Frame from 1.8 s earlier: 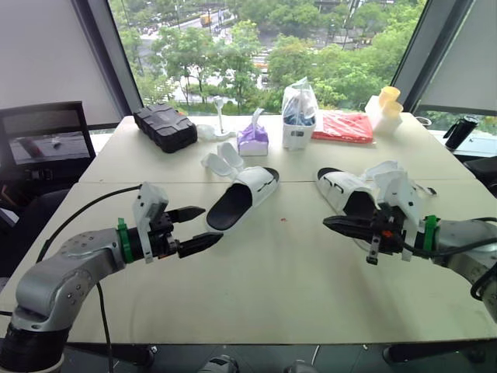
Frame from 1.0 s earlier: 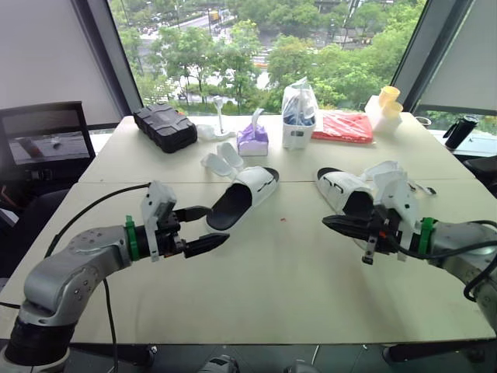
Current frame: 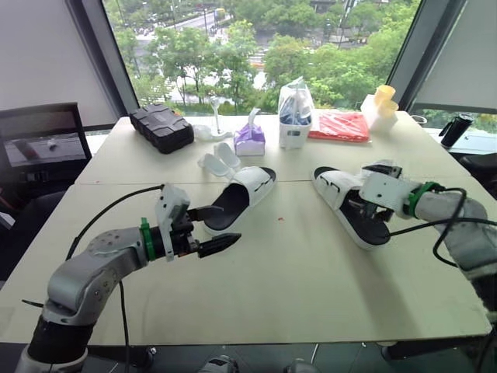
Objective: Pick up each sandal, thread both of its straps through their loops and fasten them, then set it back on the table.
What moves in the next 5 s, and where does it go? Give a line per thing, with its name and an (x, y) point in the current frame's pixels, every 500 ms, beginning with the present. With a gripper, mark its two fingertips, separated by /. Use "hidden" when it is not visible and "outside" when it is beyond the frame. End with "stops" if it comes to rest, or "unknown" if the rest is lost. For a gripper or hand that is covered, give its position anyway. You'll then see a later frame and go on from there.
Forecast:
white sandal with black insole: (352, 204) (347, 203) (342, 202) (327, 220) (309, 243) (299, 261) (296, 270) (297, 258) (299, 240) (296, 246) (296, 246)
left gripper: (224, 209)/(241, 235) (223, 209)/(241, 235) (223, 210)/(241, 235) (226, 211)/(244, 237) (231, 212)/(247, 240) (231, 214)/(248, 242) (233, 216)/(248, 244) (234, 216)/(249, 244) (234, 216)/(251, 244) (235, 217)/(251, 245) (238, 221)/(249, 251)
right gripper: (361, 168)/(347, 201) (342, 172)/(333, 194) (322, 176)/(318, 187) (301, 201)/(302, 208) (279, 231)/(285, 235) (269, 250)/(275, 253) (265, 259)/(271, 262) (267, 248)/(274, 251) (270, 232)/(277, 236) (267, 237)/(274, 241) (262, 218)/(277, 246)

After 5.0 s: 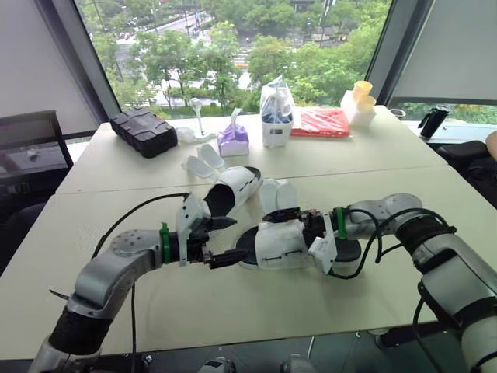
white sandal with black insole: (296, 246) (297, 246) (299, 245) (301, 245) (303, 246) (305, 248) stops
left gripper: (238, 221)/(249, 251) (236, 221)/(245, 252) (251, 236)/(253, 250) (261, 245)/(260, 251) (264, 248)/(263, 253) (265, 249)/(265, 254) (266, 249)/(266, 255) stops
right gripper: (262, 218)/(277, 246) (304, 216)/(313, 248) (324, 196)/(317, 231) (328, 208)/(318, 244) (322, 223)/(316, 258) (311, 217)/(310, 237) (295, 202)/(300, 204) (280, 176)/(294, 186) (276, 169)/(292, 180) (280, 170)/(283, 173) (288, 227)/(286, 231)

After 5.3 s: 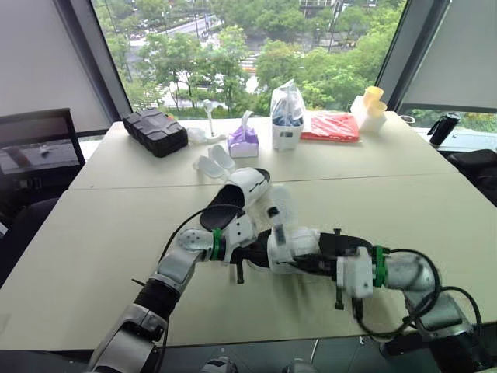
white sandal with black insole: (307, 250) (309, 256) (307, 252) (304, 244) (302, 240) (305, 239) stops
left gripper: (269, 252)/(268, 257) (270, 254)/(269, 259) (272, 255)/(271, 261) (275, 257)/(274, 263) (277, 259)/(276, 264) (277, 257)/(277, 262) (274, 254)/(273, 260) stops
right gripper: (292, 257)/(288, 263) (295, 270)/(297, 277) (297, 259)/(302, 269) (306, 241)/(311, 259) (318, 240)/(322, 267) (324, 233)/(316, 256) (310, 277)/(308, 280) (299, 271)/(299, 273) (300, 231)/(301, 232) (301, 205)/(303, 207) (300, 211)/(301, 212)

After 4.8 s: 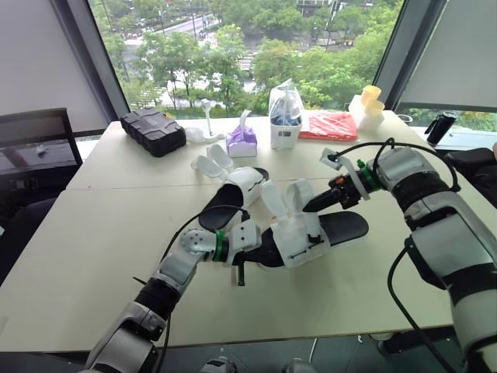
right gripper: (302, 209)/(304, 211) (295, 214)/(297, 215) (297, 218)/(299, 220) (296, 215)/(297, 218) (296, 218)/(297, 220) (297, 224)/(299, 226) (300, 227)/(301, 229) (306, 241)/(308, 244) (320, 230)/(327, 250) (336, 242)/(336, 267) (327, 257)/(322, 281)

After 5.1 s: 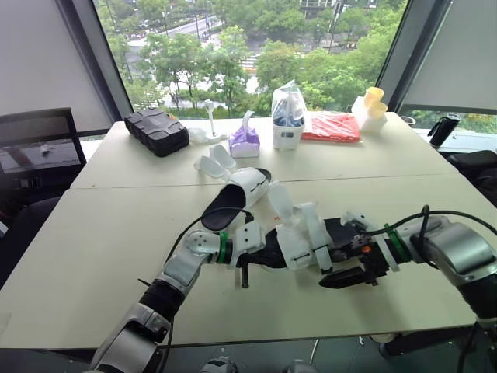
right gripper: (325, 259)/(318, 284) (315, 272)/(314, 276) (328, 322)/(329, 326) (331, 288)/(332, 292) (318, 265)/(320, 267) (301, 240)/(303, 241) (292, 210)/(294, 212) (296, 193)/(295, 197) (308, 196)/(296, 210) (308, 199)/(298, 215) (311, 199)/(301, 215)

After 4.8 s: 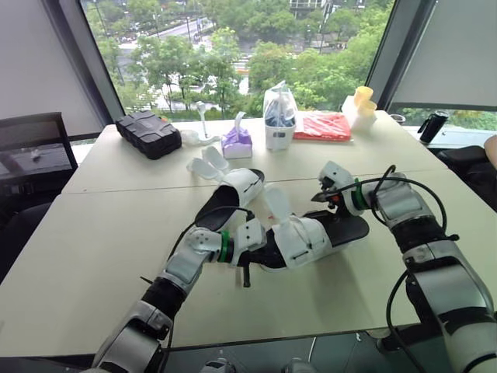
right gripper: (311, 200)/(301, 217) (311, 197)/(301, 213) (310, 201)/(300, 220) (300, 198)/(291, 217) (280, 184)/(272, 196) (258, 195)/(255, 201) (241, 190)/(243, 193) (241, 178)/(244, 180) (260, 180)/(263, 181) (283, 221)/(274, 229) (305, 242)/(306, 274)

